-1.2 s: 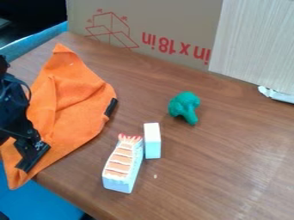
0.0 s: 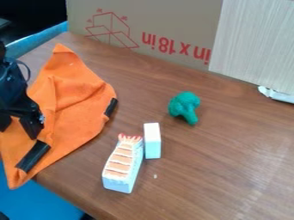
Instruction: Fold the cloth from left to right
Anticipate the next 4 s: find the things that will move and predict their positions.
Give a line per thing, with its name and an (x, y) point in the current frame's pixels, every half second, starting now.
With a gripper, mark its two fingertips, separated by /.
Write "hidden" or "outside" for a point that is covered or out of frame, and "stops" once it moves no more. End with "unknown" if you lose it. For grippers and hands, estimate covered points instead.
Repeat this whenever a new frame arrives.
orange cloth: (56, 115) (57, 111) (60, 105) (65, 98) (73, 90) (88, 88) (107, 93) (109, 94) (107, 89)
black robot gripper: (2, 131)/(34, 139) (9, 125)/(40, 130) (19, 122)/(50, 126) (27, 118)/(59, 119) (35, 111)/(68, 108) (55, 111)/(88, 106) (78, 115)/(111, 110) (76, 106)/(111, 102) (66, 87)/(101, 85)

